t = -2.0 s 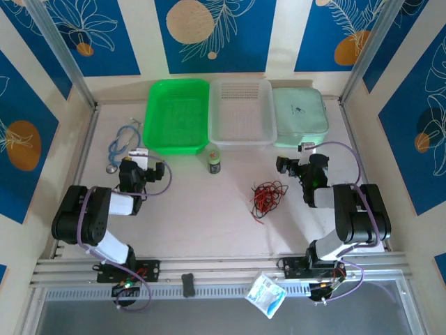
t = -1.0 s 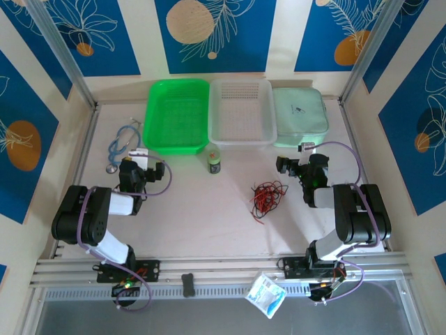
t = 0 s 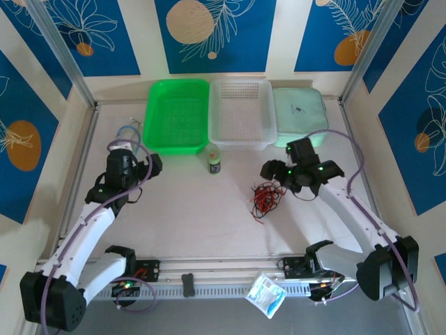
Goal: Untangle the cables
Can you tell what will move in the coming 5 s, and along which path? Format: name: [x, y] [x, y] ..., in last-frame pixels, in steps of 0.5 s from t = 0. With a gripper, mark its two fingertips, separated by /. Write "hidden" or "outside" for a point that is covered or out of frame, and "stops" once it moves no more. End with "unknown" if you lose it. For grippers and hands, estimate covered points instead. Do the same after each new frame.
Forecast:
tangle of red and black cables: [267, 198] [266, 198] [261, 200] [247, 204] [233, 208] [220, 211] [215, 210] [215, 207] [214, 207] [216, 204] [218, 202]
red cable: [267, 196] [266, 196] [261, 198] [248, 201] [235, 205] [223, 207] [218, 204] [224, 202] [220, 203] [225, 201] [230, 199]
robot's left gripper: [132, 167]/[155, 159] [165, 183]/[188, 183] [186, 183]/[207, 192] [202, 189]/[219, 201] [205, 200]/[219, 206] [207, 209]/[216, 212] [203, 208]/[203, 208] [195, 201]/[195, 201] [197, 201]/[197, 201] [194, 201]/[194, 201] [185, 196]/[188, 196]
robot's right gripper: [266, 173]/[284, 181] [259, 194]/[274, 202] [258, 199]/[258, 200] [226, 207]/[226, 207] [231, 199]/[245, 203] [230, 196]/[244, 202] [231, 204]/[231, 204] [252, 209]/[259, 211] [222, 200]/[239, 204] [229, 203]/[229, 203] [247, 199]/[247, 199]

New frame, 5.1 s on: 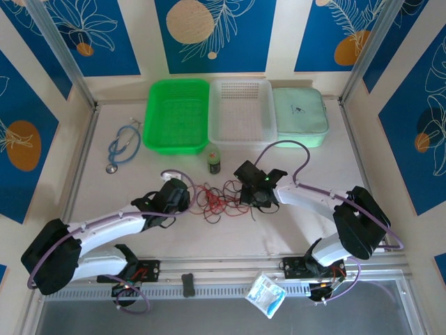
tangle of red and black cables: [219, 201] [227, 205] [227, 205] [227, 204] [225, 196] [223, 195] [229, 210] [229, 211] [227, 213] [224, 210] [231, 206]
red cable: [231, 199] [240, 203] [240, 203] [240, 200] [241, 190] [243, 186] [246, 200] [245, 200] [244, 201] [243, 202] [251, 200]
robot's left gripper: [179, 195]/[185, 195] [171, 182]/[190, 182] [202, 189]/[220, 190] [213, 193]/[220, 192] [200, 180]/[200, 180] [183, 196]/[184, 196] [170, 205]/[187, 205] [180, 205]/[198, 205] [182, 213]/[201, 215] [181, 209]/[189, 209] [170, 197]/[170, 197]
robot's right gripper: [252, 200]/[252, 200] [256, 201]/[267, 202] [245, 191]/[262, 199] [244, 197]/[253, 202] [252, 189]/[253, 190] [248, 196]/[249, 196] [257, 211]/[263, 213] [251, 204]/[263, 208] [236, 205]/[248, 210] [247, 208]/[248, 208] [265, 200]/[265, 200]

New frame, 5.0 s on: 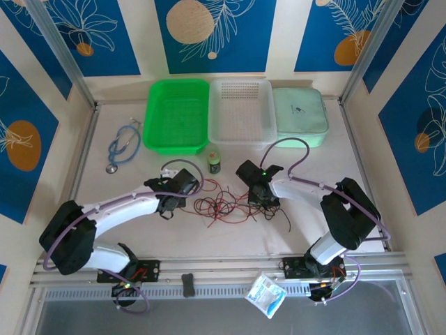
tangle of red and black cables: [231, 206] [233, 205] [232, 205] [230, 208] [228, 212] [224, 212] [222, 213] [222, 211] [221, 207] [215, 202] [215, 202]
robot's left gripper: [170, 196]/[170, 196] [166, 192]/[184, 192] [189, 194]/[207, 196] [185, 194]/[202, 196] [165, 196]/[183, 195] [142, 200]/[160, 193] [162, 192]/[180, 188] [180, 211]/[197, 214] [191, 209]/[191, 209] [164, 200]/[164, 200] [164, 200]/[164, 200]
robot's right gripper: [265, 200]/[265, 200] [245, 191]/[259, 194] [230, 201]/[243, 205] [235, 208]/[241, 209] [239, 211]/[240, 211] [227, 211]/[233, 211] [225, 198]/[236, 200] [229, 197]/[240, 200] [241, 207]/[250, 209] [255, 209]/[255, 209] [219, 192]/[234, 193]

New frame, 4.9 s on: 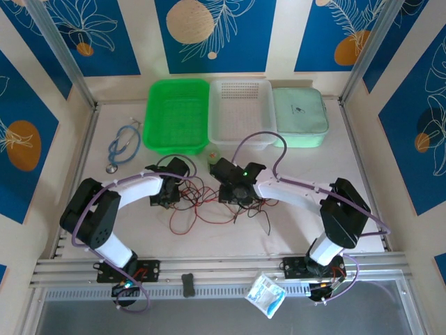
red cable: [249, 195] [249, 195] [253, 197] [259, 198] [259, 194] [259, 191] [260, 189] [262, 189] [264, 190] [264, 191] [260, 193]
robot's left gripper: [164, 200]/[164, 200] [165, 200]/[165, 200] [162, 199]/[162, 199] [159, 199]/[159, 199] [156, 196]/[156, 196] [141, 193]/[158, 191] [176, 174]/[195, 177] [239, 185]/[254, 192] [230, 193]/[245, 200] [224, 194]/[235, 197] [220, 193]/[231, 196]
robot's right gripper: [227, 197]/[241, 198] [214, 196]/[226, 196] [225, 196]/[234, 195] [252, 195]/[262, 194] [262, 188]/[264, 188] [253, 182]/[263, 181] [263, 189]/[275, 192] [268, 189]/[278, 193] [274, 193]/[280, 196] [293, 192]/[299, 194] [287, 190]/[296, 195]

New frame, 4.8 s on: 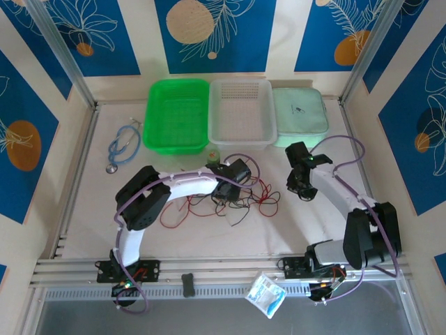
tangle of red and black cables: [210, 196] [210, 196] [209, 196] [208, 195] [203, 196] [198, 196] stops
red cable: [260, 193] [260, 193] [262, 190] [264, 188] [266, 186] [268, 184] [268, 184] [268, 184] [268, 184] [269, 185] [273, 180]
robot's left gripper: [220, 193]/[231, 196] [220, 193]/[231, 195] [222, 192]/[223, 192] [221, 192]/[222, 192] [212, 191]/[213, 191] [203, 181]/[215, 185] [205, 174]/[221, 179] [205, 173]/[221, 178] [205, 173]/[221, 178] [205, 171]/[221, 176] [224, 169]/[238, 178]
robot's right gripper: [298, 190]/[304, 193] [273, 202]/[282, 207] [280, 208]/[280, 208] [299, 192]/[299, 192] [307, 188]/[309, 188] [300, 184]/[309, 186] [289, 191]/[298, 196] [288, 194]/[297, 197] [289, 190]/[297, 192] [291, 193]/[291, 193] [291, 169]/[292, 169]

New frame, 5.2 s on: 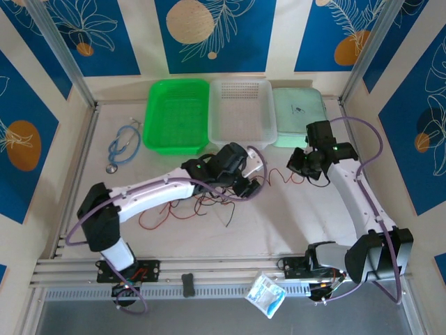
red cable: [275, 177] [281, 173] [286, 163] [298, 160] [325, 185] [309, 148] [305, 109] [281, 96] [251, 90] [241, 106] [239, 117]
robot's left gripper: [247, 170]/[258, 184] [267, 178]/[275, 193] [265, 165]/[272, 173] [256, 164]/[258, 166] [243, 165]/[250, 170] [242, 149]/[253, 158] [215, 141]/[231, 152] [200, 162]/[216, 170] [192, 167]/[209, 174] [192, 171]/[208, 178] [200, 180]/[216, 189]
robot's right gripper: [295, 168]/[295, 168] [301, 158]/[301, 158] [310, 149]/[310, 149] [327, 133]/[327, 133] [330, 125]/[330, 125] [332, 103]/[332, 103] [330, 35]/[330, 35] outside [258, 10]/[258, 10] [237, 73]/[237, 73] [232, 114]/[240, 117]

